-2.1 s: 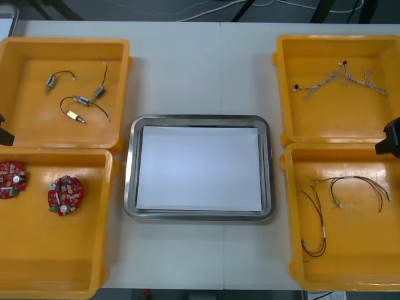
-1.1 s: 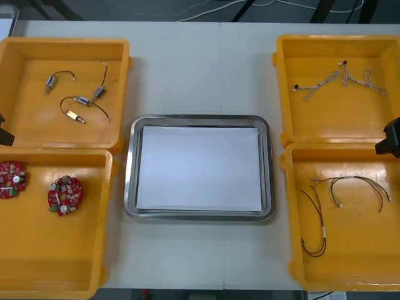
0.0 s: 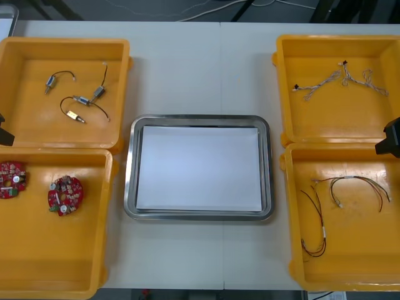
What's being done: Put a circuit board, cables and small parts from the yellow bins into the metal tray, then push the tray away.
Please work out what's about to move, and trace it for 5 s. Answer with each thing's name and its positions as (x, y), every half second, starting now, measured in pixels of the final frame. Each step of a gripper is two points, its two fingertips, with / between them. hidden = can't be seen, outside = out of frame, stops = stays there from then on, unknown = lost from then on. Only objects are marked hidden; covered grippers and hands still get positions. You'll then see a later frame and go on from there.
robot's left gripper: (11, 142)/outside (11, 142)/outside (11, 142)/outside (11, 142)/outside (11, 142)/outside (5, 164)/outside (4, 165)/outside outside outside (12, 178)/outside (31, 193)/(18, 176)
robot's right gripper: (377, 152)/outside (377, 152)/outside (377, 152)/outside (377, 152)/outside (377, 152)/outside (377, 152)/outside (365, 173)/(388, 172) (357, 197)/(380, 196) (341, 210)/(363, 211) (329, 226)/(351, 226) (322, 232)/(343, 232)

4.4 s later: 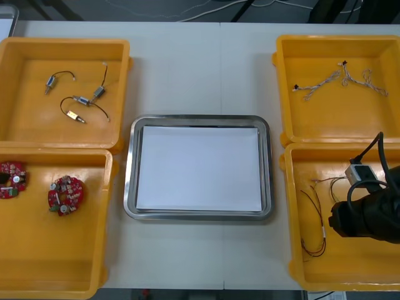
red round circuit board: (66, 196) (66, 196) (66, 196) (66, 196) (66, 196) (66, 196) (66, 196) (66, 196) (68, 196) (66, 192) (55, 193)
multicoloured wire harness: (316, 224) (316, 224) (316, 224) (316, 224) (316, 224) (316, 224) (316, 224) (316, 221) (319, 216) (334, 196) (343, 179)
robot's left gripper: (7, 178)/outside (29, 188)/(15, 171) (34, 198)/(22, 180) (34, 206)/(24, 187) (39, 218)/(30, 199) (48, 220)/(41, 201) (51, 219)/(44, 200) (57, 218)/(51, 200) (54, 212)/(53, 210) (56, 209)/(55, 206) (38, 207)/(37, 204)
robot's right gripper: (330, 223)/(352, 224) (323, 231)/(345, 231) (316, 231)/(337, 231) (314, 235)/(335, 234) (311, 235)/(332, 236) (310, 234)/(330, 235) (320, 236)/(322, 236) (320, 231)/(321, 231) (325, 225)/(326, 225) (348, 216)/(349, 216) (350, 183)/(352, 183)

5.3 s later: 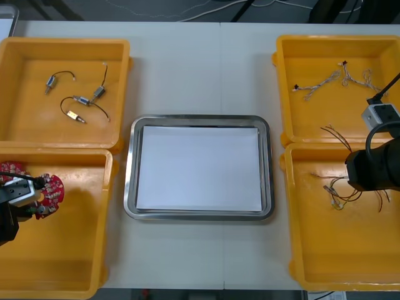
red round circuit board: (44, 196) (45, 188) (47, 181) (62, 178) (84, 174) (104, 168) (128, 168) (146, 174) hidden hidden hidden
robot's left gripper: (29, 215)/(29, 212) (36, 211)/(35, 209) (37, 207)/(35, 205) (60, 200)/(58, 199) (84, 199)/(82, 199) (104, 192)/(101, 191) (132, 186)/(129, 185) (149, 200)/(146, 199) (163, 205)/(160, 204) (163, 201)/(160, 201) (163, 199)/(160, 198)

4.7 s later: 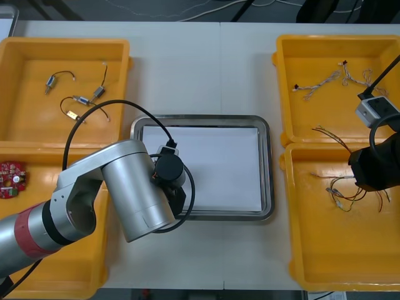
multicoloured wire harness: (346, 170) (346, 170) (346, 170) (346, 170) (334, 167) (303, 166) (268, 171) (241, 178) (233, 187) (226, 193) (228, 192)
robot's left gripper: (162, 199)/(160, 198) (163, 199)/(160, 199) (173, 201)/(153, 196) (169, 190)/(148, 186) (139, 156)/(116, 156) (88, 124)/(64, 122) (44, 115)/(19, 117) (28, 111)/(5, 117) (46, 99)/(23, 105) (60, 96)/(43, 108) (73, 95)/(58, 108)
robot's right gripper: (356, 173)/(358, 172) (356, 173)/(358, 172) (356, 173)/(358, 172) (356, 173)/(358, 172) (349, 168)/(351, 167) (311, 167)/(312, 166) (275, 161)/(275, 160) (251, 168)/(251, 167) (239, 176)/(239, 175) (232, 183)/(232, 182) (236, 186)/(235, 181)

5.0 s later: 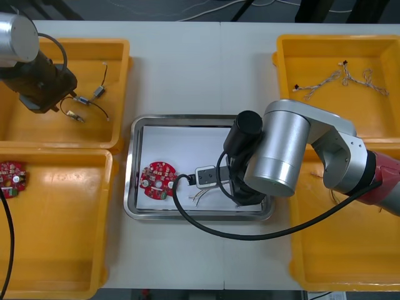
small metal solenoid with lead: (72, 113) (72, 113) (72, 113) (72, 113) (73, 112) (70, 117) (70, 109) (70, 101) (71, 94) hidden hidden
robot's left gripper: (73, 95)/(58, 108) (77, 103)/(62, 115) (80, 109)/(66, 121) (82, 109)/(69, 121) (78, 113)/(74, 116) (75, 120)/(70, 122) (62, 112)/(56, 115) (60, 91)/(54, 93) (76, 93)/(70, 95) (110, 120)/(104, 120) (127, 128)/(121, 129)
robot's right gripper: (236, 186)/(235, 181) (235, 194)/(232, 173) (236, 187)/(234, 165) (254, 162)/(259, 142) (288, 144)/(303, 129) (320, 123)/(343, 117) (335, 108)/(360, 106) (339, 89)/(362, 91) (341, 89)/(362, 93) (332, 74)/(352, 80) (317, 73)/(334, 82)

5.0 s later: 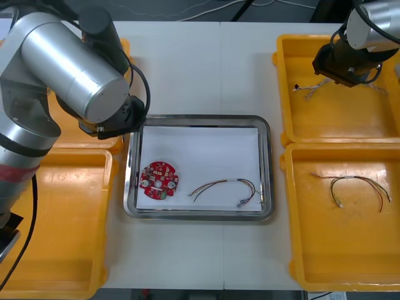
white twisted cable: (317, 86) (317, 86) (316, 86) (316, 88) (318, 93) (319, 100) (320, 107) stops
robot's left gripper: (127, 128)/(121, 129) (137, 141)/(131, 141) (146, 140)/(141, 140) (153, 143)/(148, 143) (156, 146)/(151, 146) (160, 146)/(149, 146) (158, 149)/(138, 149) (153, 138)/(132, 140) (143, 114)/(121, 117) (118, 105)/(96, 107) (84, 105)/(62, 104)
robot's right gripper: (317, 73)/(334, 82) (309, 81)/(324, 92) (304, 88)/(318, 99) (307, 94)/(308, 95) (315, 97)/(315, 97) (322, 104)/(322, 104) (322, 111)/(326, 113) (318, 106)/(336, 113) (324, 99)/(342, 107) (315, 100)/(331, 108) (314, 101)/(331, 109)

